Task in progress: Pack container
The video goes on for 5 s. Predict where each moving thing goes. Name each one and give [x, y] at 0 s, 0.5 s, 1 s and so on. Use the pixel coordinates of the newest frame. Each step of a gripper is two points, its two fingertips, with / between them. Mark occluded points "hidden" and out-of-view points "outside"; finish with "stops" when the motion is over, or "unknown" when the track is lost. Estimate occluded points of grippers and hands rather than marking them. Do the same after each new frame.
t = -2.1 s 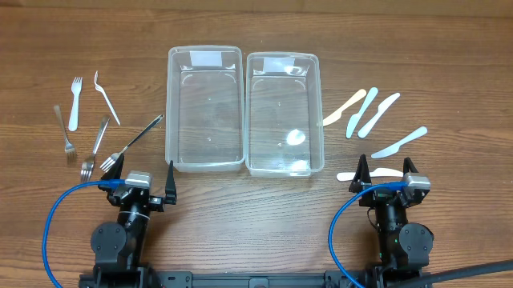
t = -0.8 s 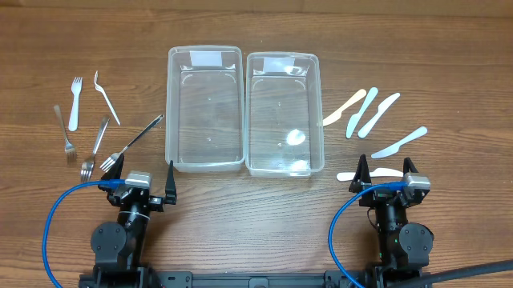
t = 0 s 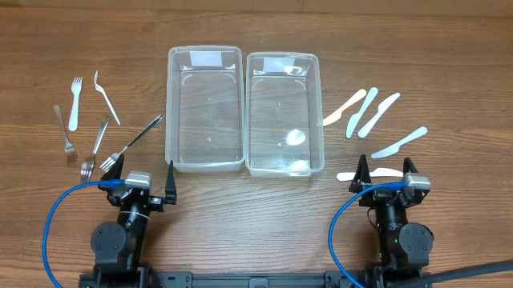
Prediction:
robot's left gripper: [125, 156]/[170, 162] [124, 156]/[170, 162] [110, 159]/[157, 159] [93, 125]/[145, 120] [100, 128]/[149, 122] stops
robot's right gripper: [364, 157]/[405, 160] [359, 158]/[400, 159] [377, 142]/[418, 151] [380, 134]/[415, 162] [361, 138]/[379, 172] [368, 142]/[382, 177] [369, 154]/[381, 188] [371, 162]/[384, 193] [373, 167]/[382, 188] [376, 174]/[379, 180] [376, 168]/[378, 173]

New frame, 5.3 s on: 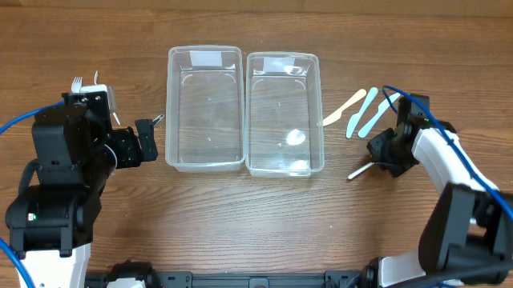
white plastic knife: [375, 162] [343, 124] [288, 125] [275, 132] stops
robot's right gripper: [377, 160]/[378, 161] [319, 87]/[319, 87] [283, 120]/[289, 119] [285, 90]/[313, 90] [418, 82]/[442, 113] [397, 120]/[418, 147] [389, 129]/[409, 155] [391, 125]/[410, 151] [389, 130]/[409, 155] [397, 140]/[404, 149] [400, 143]/[402, 145]

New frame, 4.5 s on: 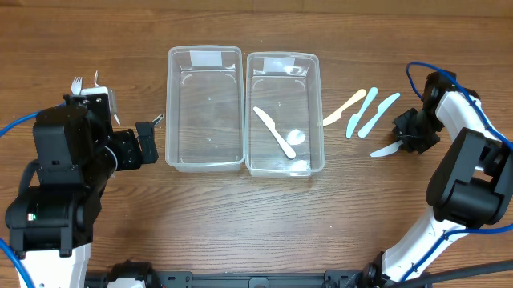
pale blue plastic knife: [398, 143] [400, 145] [391, 98] [325, 106] [285, 119] [271, 126] stops
robot's right gripper: [398, 141]/[404, 148] [400, 143]/[402, 145] [399, 115]/[401, 117] [304, 90]/[307, 90] [286, 116]/[298, 117] [309, 72]/[333, 78] [396, 87]/[417, 106] [378, 113]/[397, 129] [371, 117]/[390, 133] [367, 123]/[387, 138] [367, 127]/[385, 139]

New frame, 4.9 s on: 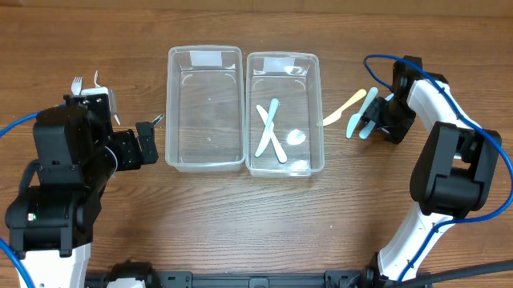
pale blue plastic knife: [378, 114] [383, 114] [383, 113] [364, 90] [304, 67] [286, 99] [285, 105] stops
robot's right gripper: [366, 126]/[386, 139] [372, 132]/[379, 137] [373, 133]/[378, 136] [374, 95]/[379, 98] [291, 93]/[297, 93] [283, 117]/[294, 118] [319, 37]/[351, 46] [382, 68]/[409, 82] [362, 96]/[387, 108] [361, 95]/[386, 108] [356, 107]/[381, 120]

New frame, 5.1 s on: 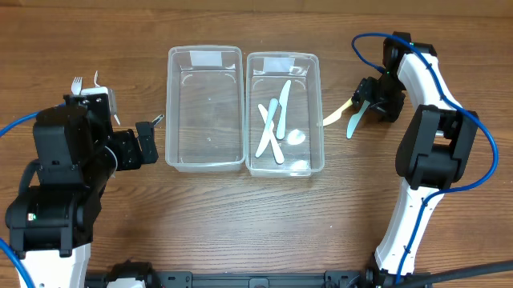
light teal plastic knife: [362, 113] [371, 118] [371, 116] [348, 98] [300, 75] [272, 120] stops
robot's right gripper: [357, 107]/[381, 120] [369, 114]/[374, 117] [370, 115]/[373, 116] [371, 86]/[373, 87] [291, 77]/[293, 78] [275, 107]/[286, 107] [298, 56]/[314, 62] [375, 54]/[390, 70] [356, 82]/[371, 96] [353, 85]/[369, 99] [348, 88]/[369, 105]

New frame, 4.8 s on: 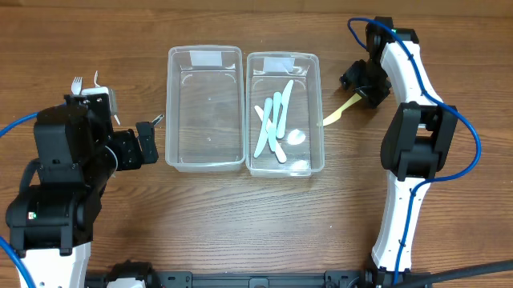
yellow plastic knife: [344, 108] [344, 108] [345, 110] [345, 114] [349, 107] [341, 102] [307, 114] [280, 124] stops
robot's left gripper: [102, 133]/[151, 127] [102, 133]/[151, 127] [102, 133]/[151, 127] [102, 133]/[151, 127] [102, 133]/[151, 127] [102, 133]/[151, 127] [102, 133]/[151, 127] [101, 140]/[151, 136] [76, 153]/[133, 151] [75, 149]/[132, 147] [88, 122]/[138, 130]
robot's right gripper: [348, 89]/[368, 105] [346, 91]/[369, 109] [353, 97]/[363, 106] [356, 100]/[361, 104] [357, 100]/[361, 103] [358, 47]/[364, 49] [290, 99]/[297, 99] [282, 101]/[298, 101] [406, 40]/[443, 66] [420, 111]/[453, 142] [373, 168]/[406, 193]

